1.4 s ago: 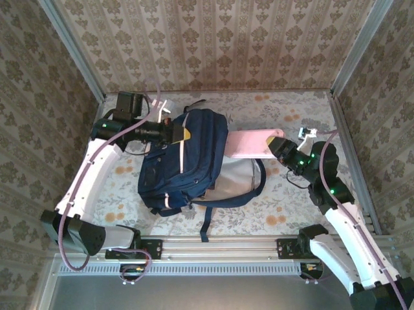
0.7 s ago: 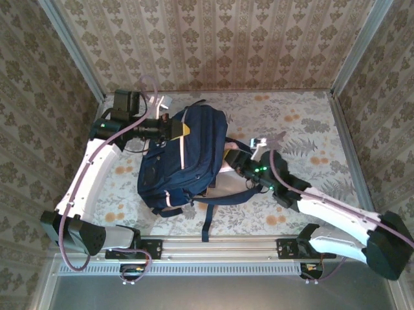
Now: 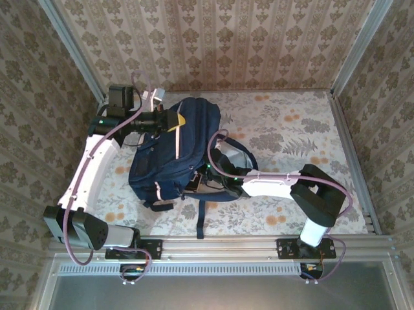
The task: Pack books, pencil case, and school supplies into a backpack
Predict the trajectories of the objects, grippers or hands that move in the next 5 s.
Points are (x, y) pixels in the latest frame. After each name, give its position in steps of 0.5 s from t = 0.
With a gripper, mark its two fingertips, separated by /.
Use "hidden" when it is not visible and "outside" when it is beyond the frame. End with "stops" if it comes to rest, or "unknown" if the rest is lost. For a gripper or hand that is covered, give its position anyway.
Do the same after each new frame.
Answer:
navy blue backpack: (184, 157) (188, 159) (191, 161) (194, 164) stops
left gripper: (185, 120)/(185, 123) (194, 126)/(194, 129) (203, 131)/(202, 134) (216, 140)/(215, 143) (223, 151)/(221, 154) (194, 153)/(193, 157) (179, 156)/(179, 160) (174, 161)/(173, 165) (169, 167)/(167, 172) (164, 182)/(153, 197) (164, 182)/(155, 197)
right gripper: (194, 164)/(195, 169) (214, 156)/(216, 161) (235, 148)/(236, 153) (250, 146)/(250, 152) (245, 161)/(245, 168) (210, 202)/(212, 208) (194, 216)/(198, 221) (192, 213)/(198, 215) (192, 209)/(199, 211) (192, 205)/(200, 207) (193, 205)/(199, 205)

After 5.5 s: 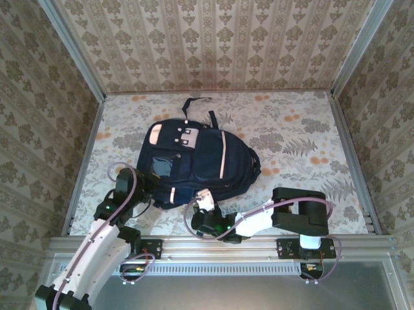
navy blue backpack: (196, 163) (195, 162) (197, 160) (206, 154) (213, 149) (208, 149) (208, 149) (208, 148) (208, 149) (207, 149) (205, 150)
left gripper: (159, 180)/(156, 187) (156, 176)/(154, 182) (158, 170)/(155, 175) (165, 153)/(162, 160) (174, 144)/(168, 154) (182, 172)/(175, 183) (182, 174)/(180, 178) (182, 174)/(180, 178) (182, 174)/(180, 178) (178, 174)/(176, 178) (175, 167)/(173, 171)
right gripper: (195, 201)/(199, 202) (206, 199)/(209, 200) (218, 197)/(220, 198) (222, 196)/(224, 199) (197, 193)/(199, 196) (190, 193)/(192, 196) (190, 193)/(191, 196) (194, 195)/(195, 198) (202, 198)/(203, 201) (213, 198)/(214, 201) (211, 199)/(212, 203)

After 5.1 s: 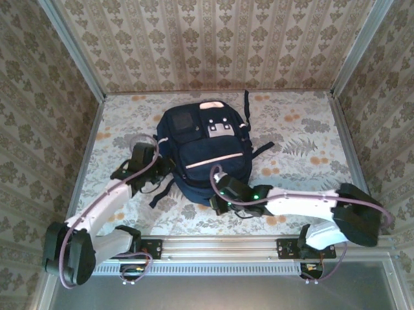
navy blue backpack: (204, 150) (200, 150) (199, 150) (199, 150) (199, 150) (199, 151) (199, 151) (196, 152) stops
left gripper: (175, 165)/(172, 170) (161, 163)/(156, 173) (169, 173)/(159, 188) (170, 178)/(162, 189) (169, 179)/(165, 186) (168, 179)/(166, 183) (164, 171)/(161, 175) (156, 158)/(151, 166) (163, 170)/(156, 183) (168, 179)/(160, 192) (166, 183)/(163, 187)
right gripper: (210, 200)/(212, 203) (174, 197)/(175, 200) (174, 197)/(175, 200) (180, 198)/(181, 201) (188, 199)/(190, 203) (199, 200)/(201, 203) (202, 198)/(203, 201) (181, 200)/(182, 203) (178, 199)/(179, 202) (177, 198)/(178, 202) (183, 200)/(184, 203)

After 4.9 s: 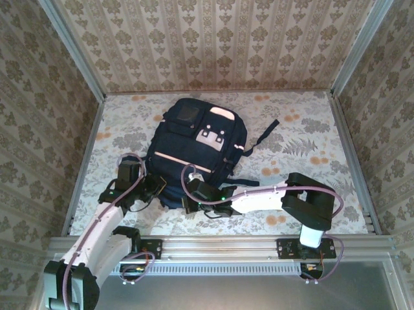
left gripper: (166, 183)/(163, 187) (167, 185)/(164, 189) (163, 175)/(155, 189) (167, 177)/(157, 193) (173, 185)/(171, 189) (175, 184)/(172, 188) (176, 184)/(173, 188) (176, 183)/(174, 187) (178, 182)/(176, 187) (179, 180)/(172, 189) (178, 180)/(170, 191)
right gripper: (182, 200)/(183, 203) (189, 200)/(190, 203) (179, 197)/(180, 200) (175, 196)/(177, 200) (179, 197)/(180, 200) (179, 196)/(180, 200) (182, 196)/(184, 199) (182, 194)/(183, 197) (187, 193)/(188, 197) (190, 193)/(191, 197) (192, 194)/(193, 198)

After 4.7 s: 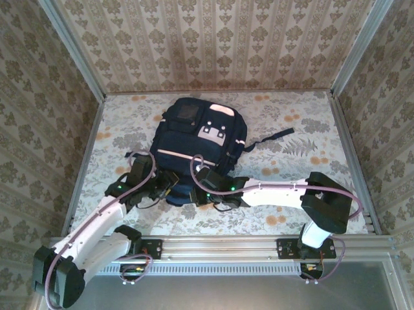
left gripper: (179, 179)/(169, 191) (178, 180)/(170, 192) (178, 182)/(171, 191) (179, 183)/(174, 190) (179, 181)/(173, 189) (179, 179)/(170, 190) (182, 181)/(174, 190) (187, 184)/(182, 190) (188, 185)/(185, 189) (173, 178)/(168, 184) (169, 178)/(159, 190)
right gripper: (190, 193)/(191, 197) (192, 195)/(194, 198) (196, 195)/(197, 199) (204, 194)/(205, 197) (205, 193)/(206, 196) (205, 192)/(206, 196) (204, 192)/(205, 196) (201, 193)/(203, 196) (206, 190)/(208, 193) (195, 185)/(196, 188) (184, 185)/(186, 188)

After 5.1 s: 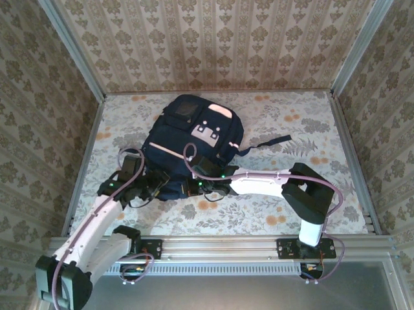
left gripper: (169, 178)/(158, 192) (175, 179)/(167, 190) (172, 179)/(167, 186) (172, 178)/(168, 184) (175, 180)/(172, 186) (176, 179)/(172, 185) (176, 178)/(171, 185) (176, 178)/(172, 185) (176, 178)/(171, 184) (173, 176)/(167, 185) (172, 174)/(161, 187)
right gripper: (182, 185)/(183, 188) (179, 185)/(181, 188) (178, 185)/(179, 188) (180, 184)/(181, 187) (185, 185)/(186, 189) (182, 184)/(184, 189) (182, 184)/(183, 189) (183, 185)/(185, 189) (186, 185)/(188, 189) (193, 183)/(194, 186) (197, 182)/(199, 186)

